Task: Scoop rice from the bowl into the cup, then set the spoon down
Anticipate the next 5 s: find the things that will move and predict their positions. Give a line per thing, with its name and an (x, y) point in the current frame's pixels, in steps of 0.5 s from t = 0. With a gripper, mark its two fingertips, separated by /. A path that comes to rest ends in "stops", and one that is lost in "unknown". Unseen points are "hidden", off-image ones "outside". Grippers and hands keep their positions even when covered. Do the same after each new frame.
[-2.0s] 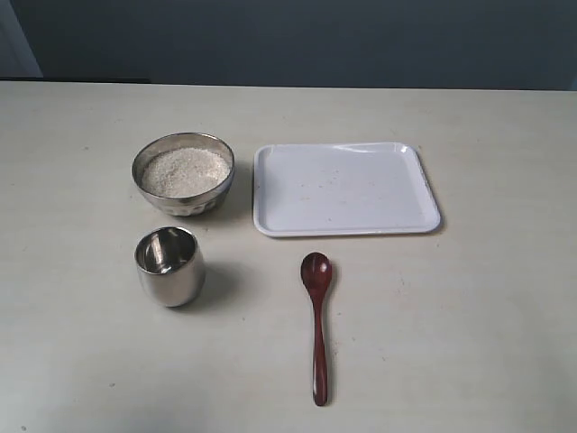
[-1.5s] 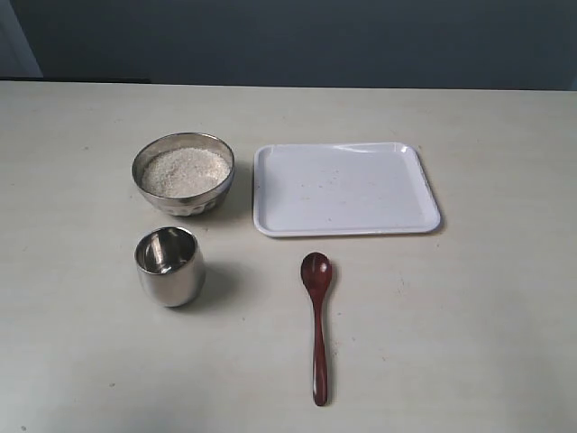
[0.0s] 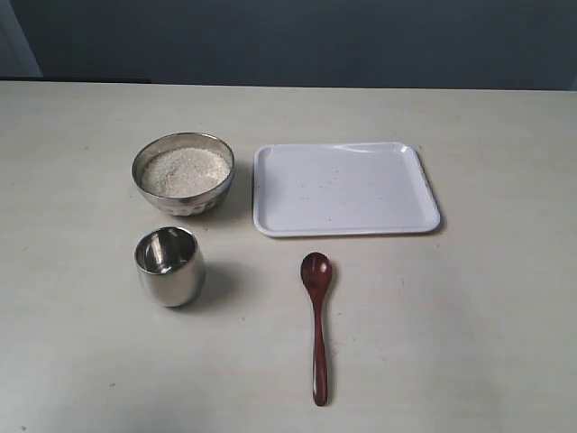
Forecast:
robot's right gripper: outside (382, 178)/(382, 178) (293, 250)/(327, 247) (266, 322)/(326, 313) (281, 338)/(340, 334) (282, 347)/(339, 343) (285, 352)/(342, 348) (287, 357)/(345, 352) stops

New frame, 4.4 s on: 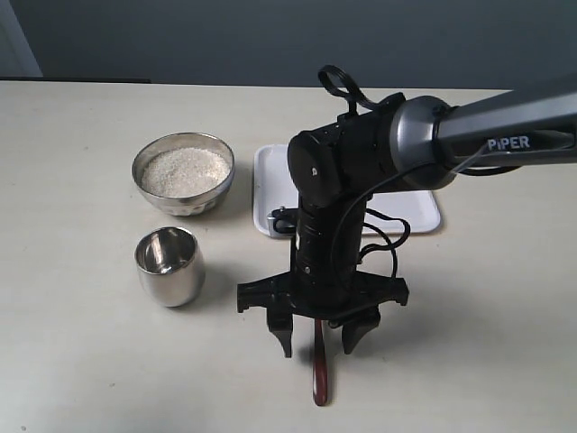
dark red wooden spoon: (317, 326) (317, 326) (317, 326) (317, 326) (317, 326) (317, 326) (317, 326) (322, 326) (323, 292) (348, 144) (323, 92)
robot's right gripper: (287, 358)/(344, 354) (284, 359)/(342, 355) (284, 359)/(342, 355) (283, 360)/(341, 357) (282, 355)/(339, 352) (286, 350)/(343, 346) (288, 354)/(344, 350) (300, 366)/(333, 365) (306, 336)/(322, 335) (364, 177)/(377, 167) (363, 112)/(368, 97)

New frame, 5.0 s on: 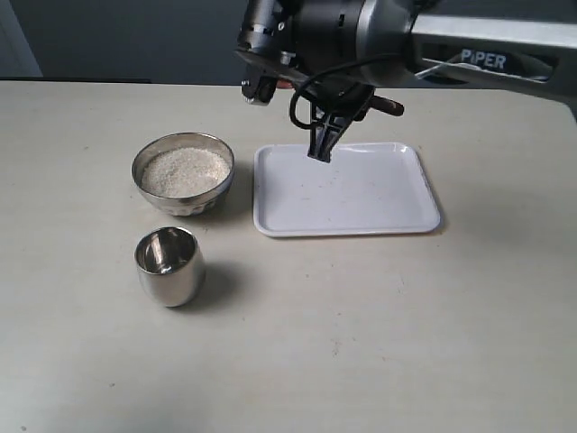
dark red wooden spoon: (323, 92) (307, 97) (254, 118) (244, 125) (238, 129) (236, 131) (233, 133) (229, 135) (225, 138) (223, 143) (221, 149)
robot's right gripper: (363, 112)/(368, 97) (347, 112)/(350, 97) (296, 91)/(293, 77) (268, 106)/(265, 93) (265, 117)/(259, 105) (277, 103)/(269, 92) (260, 105)/(252, 95) (261, 92)/(253, 81) (260, 122)/(252, 113) (264, 130)/(256, 121) (260, 135)/(252, 125)

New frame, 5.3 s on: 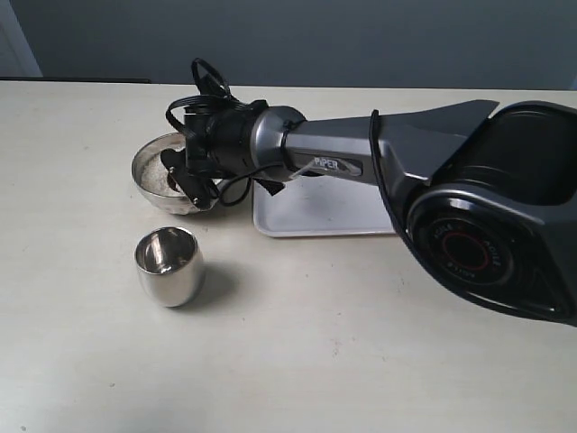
dark red wooden spoon: (221, 154) (222, 154) (225, 157) (223, 165) (206, 171) (187, 168) (193, 177) (214, 207) (218, 210) (223, 213) (214, 216)
robot's right gripper: (259, 141)/(252, 131) (242, 139)/(237, 128) (266, 165)/(262, 153) (274, 166)/(272, 154) (246, 189)/(244, 176) (231, 190)/(231, 177) (245, 194)/(245, 180) (253, 239)/(252, 225) (262, 235)/(262, 221) (265, 228)/(265, 213) (254, 228)/(254, 213)

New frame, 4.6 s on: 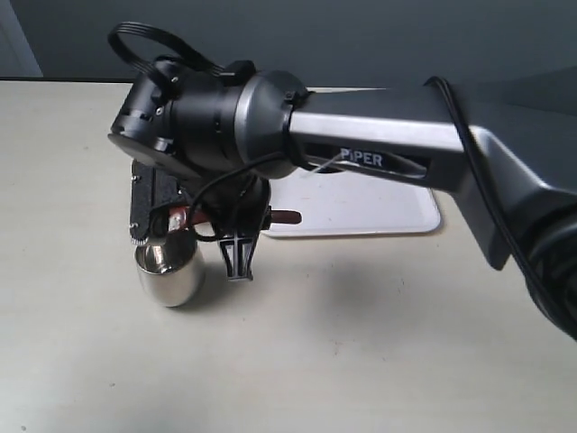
dark red wooden spoon: (219, 215) (213, 216) (207, 217) (202, 214) (215, 233) (218, 237) (212, 233) (204, 229) (195, 224) (206, 234) (222, 239)
robot's right gripper: (261, 228)/(261, 214) (251, 230)/(251, 214) (250, 230)/(251, 215) (245, 229)/(247, 213) (270, 255)/(271, 240) (274, 245)/(275, 229) (251, 237)/(253, 221) (247, 240)/(249, 224) (246, 242)/(249, 226) (233, 241)/(237, 225) (262, 255)/(266, 239)

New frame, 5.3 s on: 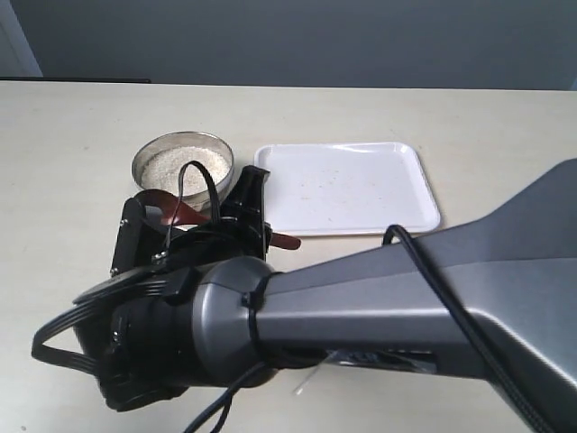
dark red wooden spoon: (215, 222) (255, 196) (326, 143) (353, 126) (344, 161) (345, 155) (331, 167) (314, 183) stops
robot's right gripper: (258, 241)/(263, 226) (272, 246)/(281, 231) (331, 162)/(345, 157) (350, 170)/(363, 168) (331, 197)/(343, 196) (340, 188)/(351, 189) (336, 198)/(349, 199) (335, 202)/(353, 203) (344, 111)/(344, 111) (412, 105)/(413, 105) (438, 128)/(438, 128)

